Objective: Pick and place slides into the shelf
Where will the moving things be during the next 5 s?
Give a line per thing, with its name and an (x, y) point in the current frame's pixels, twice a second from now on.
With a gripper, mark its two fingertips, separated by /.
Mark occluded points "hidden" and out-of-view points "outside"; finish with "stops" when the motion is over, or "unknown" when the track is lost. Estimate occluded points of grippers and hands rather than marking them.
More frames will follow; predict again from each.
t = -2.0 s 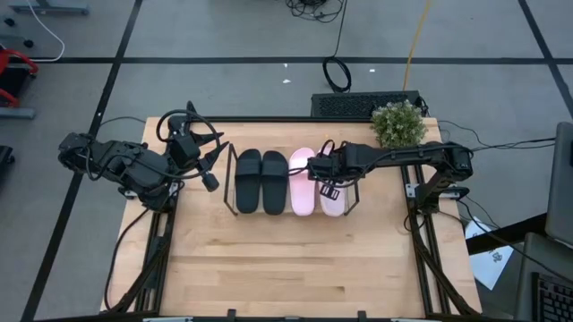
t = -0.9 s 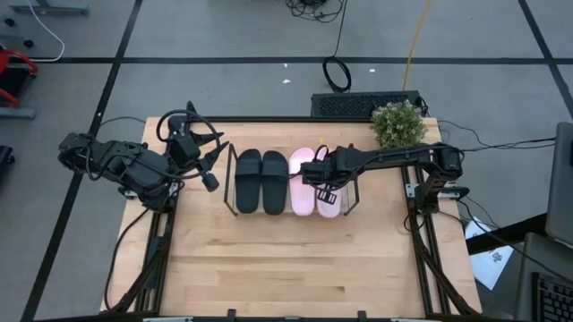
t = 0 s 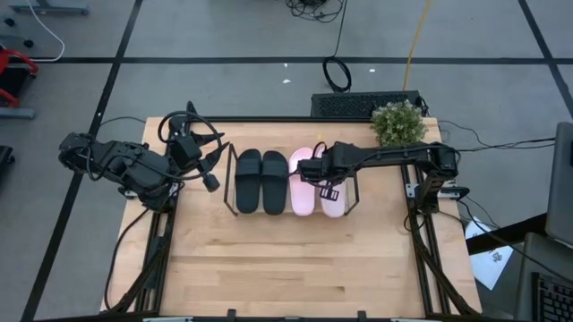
robot's left gripper: (225, 132)/(231, 140) (226, 133)/(231, 141) (227, 135)/(232, 143) (227, 135)/(232, 143) (227, 135)/(232, 143) (211, 132)/(216, 141) (172, 155)/(170, 163) (181, 183)/(177, 190) (192, 204)/(187, 211) (204, 218)/(199, 224) (208, 226)/(202, 233)
robot's right gripper: (336, 169)/(336, 169) (334, 172)/(334, 172) (332, 176)/(333, 173) (333, 179)/(335, 173) (332, 181)/(334, 175) (322, 166)/(325, 160) (377, 167)/(376, 159) (390, 201)/(385, 194) (396, 205)/(390, 198) (393, 214)/(386, 208) (386, 220)/(380, 215)

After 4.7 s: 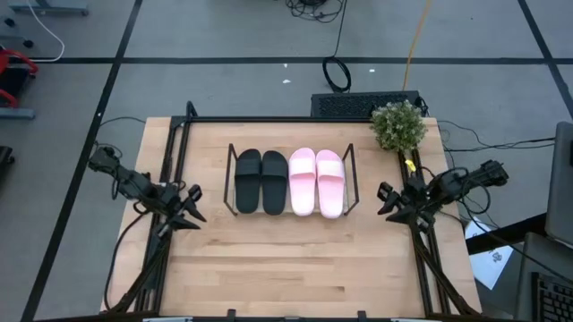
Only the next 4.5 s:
robot's left gripper: (206, 222)/(200, 229) (210, 229)/(205, 235) (211, 232)/(206, 239) (217, 230)/(213, 236) stops
robot's right gripper: (386, 219)/(380, 214) (382, 223)/(376, 217) (374, 230)/(369, 224) stops

